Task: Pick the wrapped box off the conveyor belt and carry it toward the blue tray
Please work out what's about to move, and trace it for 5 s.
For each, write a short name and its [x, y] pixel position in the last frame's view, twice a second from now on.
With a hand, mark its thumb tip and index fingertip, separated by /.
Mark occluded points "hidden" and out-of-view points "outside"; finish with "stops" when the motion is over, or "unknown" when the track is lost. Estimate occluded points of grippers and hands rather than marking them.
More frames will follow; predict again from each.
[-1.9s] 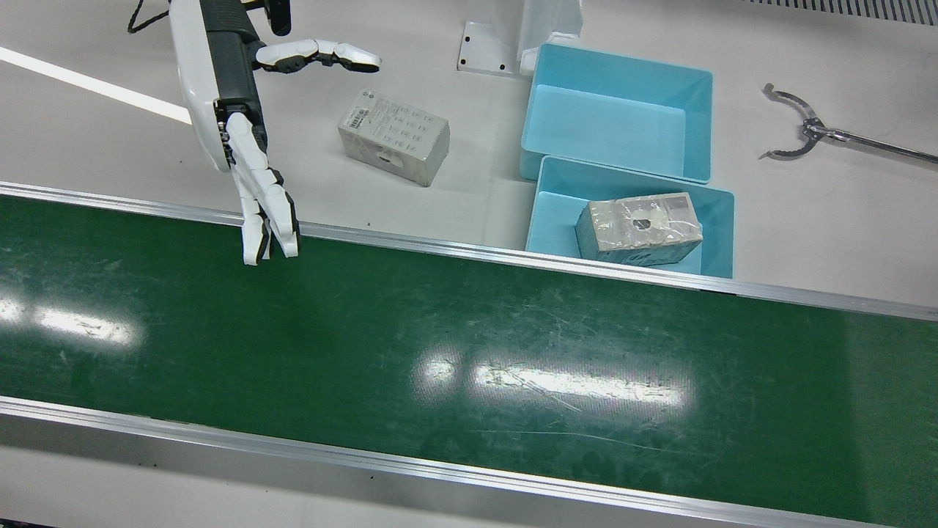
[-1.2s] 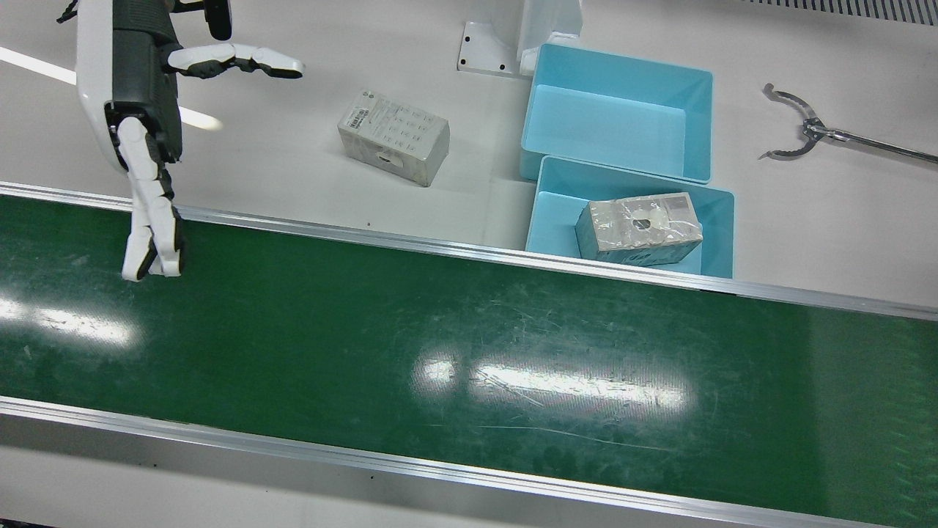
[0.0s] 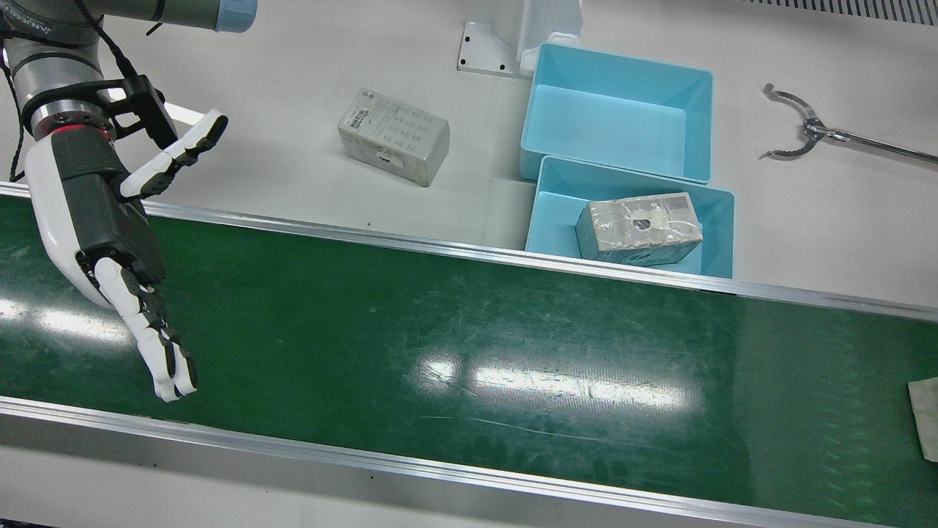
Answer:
large plastic-wrapped box: [929, 417] [923, 413] [915, 410] [905, 404] [894, 398] [881, 392] [857, 387] [834, 381] [802, 376] [770, 372] [739, 367]
five-fingered robot hand: [224, 117]/[185, 392] [257, 143]/[155, 393] [281, 165]/[129, 395] [269, 168]/[115, 397] [257, 172]/[102, 400] [244, 172]/[85, 401] [223, 157]/[56, 399] [202, 142]/[26, 396] [218, 147]/[53, 397] [233, 151]/[80, 399] [249, 155]/[107, 400]

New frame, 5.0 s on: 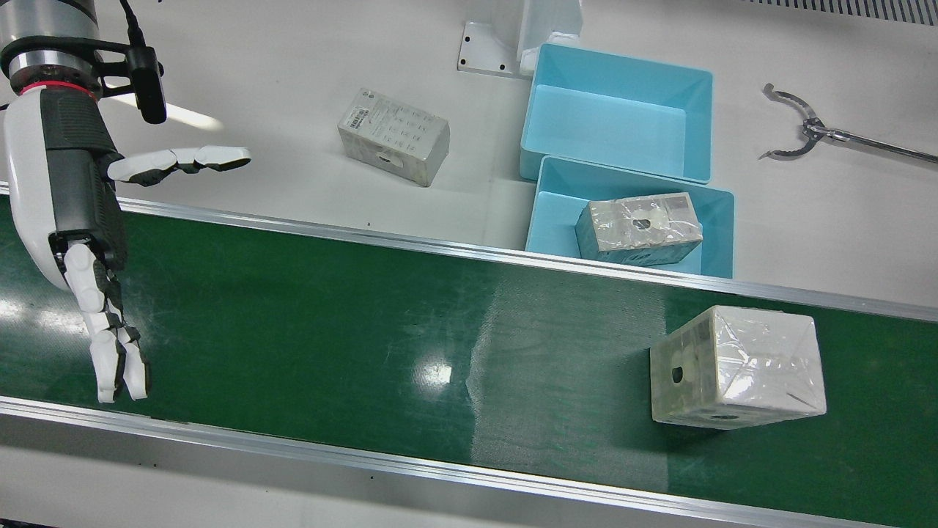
large plastic-wrapped box: [739, 367] [706, 362] [674, 358] [644, 353] [614, 349] [585, 345] [553, 341] [517, 336] [481, 331] [452, 327] [423, 324]
five-fingered robot hand: [249, 155]/[107, 400] [267, 161]/[136, 400] [284, 167]/[166, 399] [302, 177]/[176, 399] [313, 192]/[184, 405] [316, 212]/[189, 419] [318, 224]/[192, 429] [319, 224]/[193, 430] [319, 224]/[193, 431] [322, 226]/[198, 432] [327, 227]/[206, 431]

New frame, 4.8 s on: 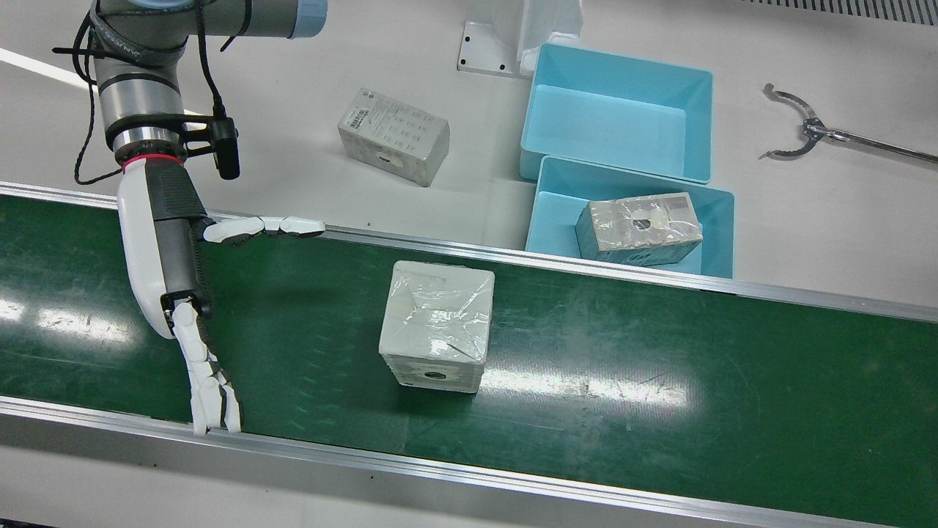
large plastic-wrapped box: [437, 326] [403, 321] [368, 317] [334, 312] [315, 304] [295, 295] [289, 279] [309, 255] [415, 208] [520, 162] [612, 118]
five-fingered robot hand: [324, 227]/[201, 433] [331, 227]/[213, 429] [339, 227]/[225, 426] [346, 227]/[237, 422] [341, 231]/[273, 390] [335, 234]/[308, 357] [332, 211]/[314, 334] [349, 179]/[334, 310] [445, 136]/[435, 267] [542, 93]/[536, 225] [625, 53]/[624, 184]

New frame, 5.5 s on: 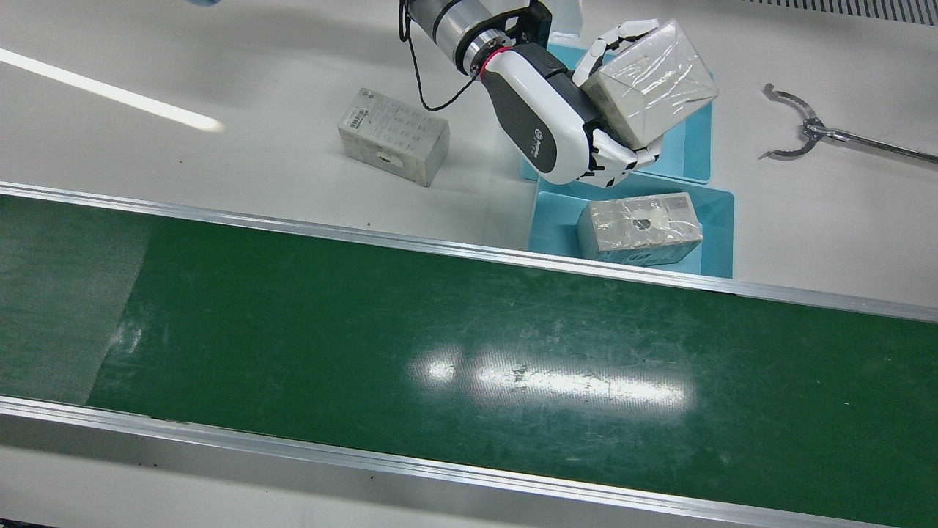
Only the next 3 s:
large plastic-wrapped box: [646, 87] [635, 95] [624, 103] [613, 111] [597, 156] [581, 201] [572, 227]
small plastic-wrapped box: [639, 229] [639, 229] [639, 229] [639, 229] [649, 229] [659, 230] [665, 230]
metal grabber tongs: [830, 133] [831, 129] [832, 125] [832, 120] [864, 134] [896, 147] [915, 155]
five-fingered robot hand: [657, 25]/[658, 151] [629, 36]/[655, 151] [602, 47]/[652, 150] [575, 59]/[649, 150] [581, 67]/[630, 159] [588, 74]/[611, 168] [592, 79]/[599, 173]

